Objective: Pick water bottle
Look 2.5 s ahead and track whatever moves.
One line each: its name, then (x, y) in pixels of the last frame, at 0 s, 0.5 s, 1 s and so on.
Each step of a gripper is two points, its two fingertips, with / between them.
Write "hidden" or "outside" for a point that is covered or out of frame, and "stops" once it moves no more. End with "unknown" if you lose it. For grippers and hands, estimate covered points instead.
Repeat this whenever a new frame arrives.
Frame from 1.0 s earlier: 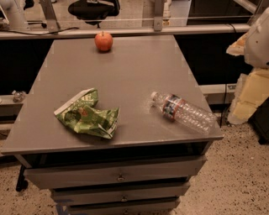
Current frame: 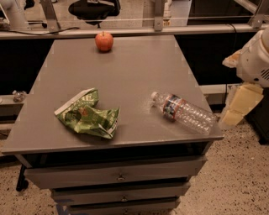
clear plastic water bottle: (184, 112) (184, 112) (184, 112) (183, 112) (179, 111) (177, 110)
robot gripper: (224, 126)/(224, 63) (212, 130)/(215, 75) (200, 134)/(206, 87) (192, 135)/(198, 96) (189, 129)/(194, 101) (187, 126)/(191, 105)

